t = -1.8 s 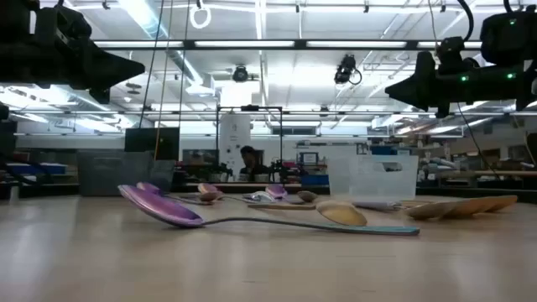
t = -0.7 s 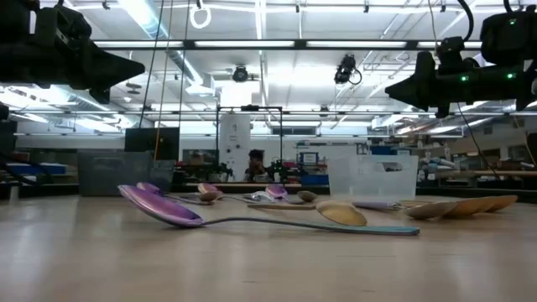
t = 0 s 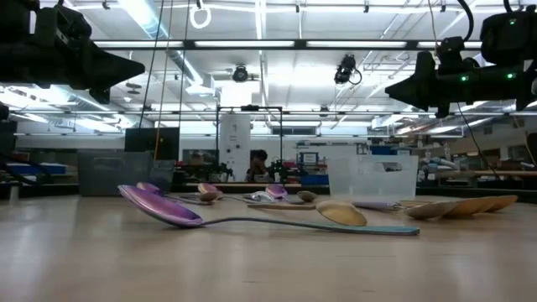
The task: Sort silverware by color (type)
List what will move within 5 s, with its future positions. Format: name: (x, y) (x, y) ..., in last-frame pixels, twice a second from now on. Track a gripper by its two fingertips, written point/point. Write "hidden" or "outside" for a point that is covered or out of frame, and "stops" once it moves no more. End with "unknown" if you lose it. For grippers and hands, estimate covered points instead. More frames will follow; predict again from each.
robot's left gripper: (144, 71)/(144, 70) (144, 73)/(144, 73) (139, 53)/(138, 52) (147, 47)/(147, 46) (176, 63)/(174, 52) (186, 90)/(186, 78) (191, 89)/(192, 78) (188, 95)/(188, 85) (184, 100)/(183, 93) (182, 103)/(180, 96) (181, 103)/(180, 96)
robot's right gripper: (385, 90)/(389, 94) (385, 90)/(389, 94) (386, 88)/(390, 93) (382, 40)/(380, 51) (323, 62)/(325, 71) (302, 115)/(306, 119) (282, 133)/(288, 136) (280, 152)/(285, 151) (291, 176)/(293, 168) (306, 197)/(307, 187) (307, 201)/(307, 197)

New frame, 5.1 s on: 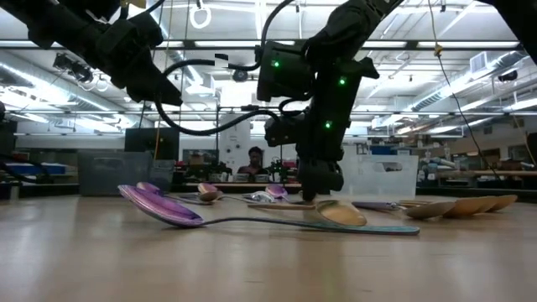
small silver spoon: (301, 198) (298, 182) (276, 142) (251, 111) (237, 101) (233, 100) (232, 101) (229, 92) (222, 70) (218, 47) (226, 25)
robot's left gripper: (181, 103)/(180, 96) (185, 100)/(180, 100) (193, 109)/(184, 111) (231, 95)/(225, 95) (244, 94)/(243, 90) (252, 95)/(252, 94) (252, 95)/(252, 95) (247, 85)/(247, 84) (231, 60)/(231, 58) (233, 32)/(233, 30) outside
robot's right gripper: (309, 199)/(309, 198) (298, 173)/(298, 173) (271, 101)/(271, 101) (252, 57)/(252, 58) (242, 46)/(242, 48) (240, 45)/(241, 47) (242, 40)/(244, 51) (246, 28)/(250, 43) (237, 47)/(244, 56) (235, 46)/(241, 56) (230, 32)/(234, 42)

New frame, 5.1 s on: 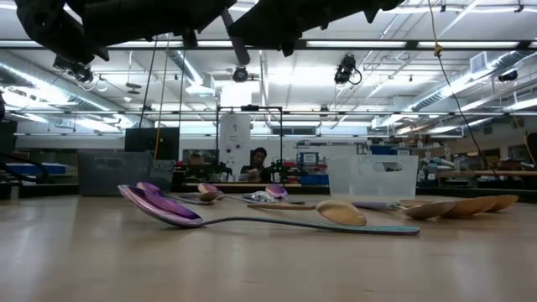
small silver spoon: (227, 20) (233, 20) (243, 31) (275, 71) (310, 106) (338, 133) (359, 157) (377, 174) hidden hidden hidden
robot's left gripper: outside (241, 1)/outside (237, 33)/(237, 20) (216, 37)/(218, 26) (210, 49)/(211, 42) (210, 51)/(211, 44) (210, 51)/(211, 44) (211, 47)/(210, 39) (208, 65)/(204, 61) stops
robot's right gripper: (229, 31)/(233, 40) (231, 36)/(232, 39) (243, 46)/(244, 48) (272, 76)/(274, 78) (320, 123)/(323, 123) (346, 140)/(349, 140) (364, 167)/(367, 167) (370, 178)/(374, 178) (358, 166)/(366, 168) (321, 126)/(328, 127) (293, 109)/(300, 113)

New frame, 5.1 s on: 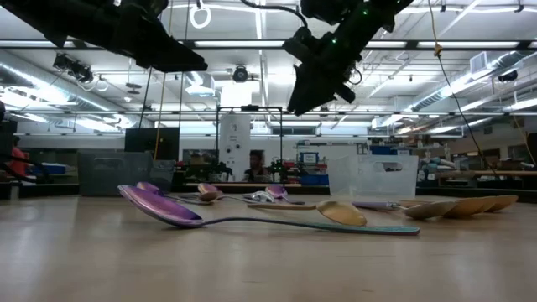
gold spoon: (477, 202) (477, 202) (477, 202) (477, 202) (477, 202) (475, 202) (471, 202) (462, 198) (430, 175) (395, 147) (383, 103)
gold spoon: (459, 204) (459, 204) (459, 204) (459, 204) (459, 204) (457, 204) (451, 204) stops
robot's right gripper: (291, 112)/(298, 116) (356, 135)/(363, 138) (427, 165)/(426, 164) (445, 164)/(427, 163) (452, 166)/(428, 166) (472, 196)/(449, 196) (469, 210)/(450, 210) (455, 212)/(453, 212) (433, 186)/(431, 186) (402, 149)/(401, 149) (371, 98)/(371, 99)

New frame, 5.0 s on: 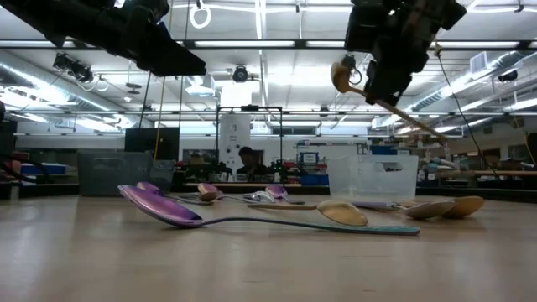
gold spoon: (383, 103) (425, 75) hidden hidden hidden hidden hidden hidden hidden hidden hidden
robot's left gripper: (206, 71)/(206, 65) (211, 48)/(212, 43) (211, 51)/(209, 42) (209, 44)/(204, 33) (209, 43)/(204, 32) (209, 43)/(204, 33) (209, 44)/(204, 33) (209, 45)/(204, 32) (209, 45)/(204, 32) (208, 49)/(204, 33) (206, 55)/(203, 37)
robot's right gripper: (371, 98)/(371, 99) (401, 75)/(401, 77) (511, 48)/(513, 50) outside outside outside outside outside outside outside (473, 132)/(460, 136)

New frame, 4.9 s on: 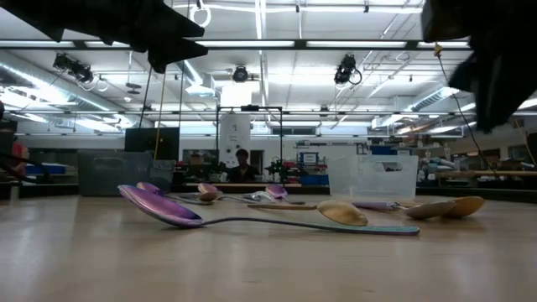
gold spoon: (447, 205) (447, 205) (447, 205) (447, 205) (448, 205) (449, 204) (436, 140) (440, 67) (487, 33) hidden hidden
pale gold spoon: (421, 209) (421, 209) (421, 209) (421, 209) (418, 209) (416, 209) (411, 210) stops
robot's left gripper: (207, 52)/(204, 34) (205, 61)/(202, 43) (204, 63)/(201, 45) (204, 63)/(201, 45) (204, 63)/(201, 45) (204, 63)/(201, 45) (208, 44)/(204, 22) (208, 34)/(202, 13) (212, 36)/(209, 24) (214, 23)/(213, 11) (213, 20)/(213, 7)
robot's right gripper: (491, 125)/(480, 132) (439, 165)/(419, 162) (445, 186)/(425, 185) (439, 201)/(421, 201) (441, 218)/(426, 218) (442, 216)/(439, 216) (437, 154)/(434, 153) (413, 43)/(411, 45) (514, 32)/(514, 36) outside outside

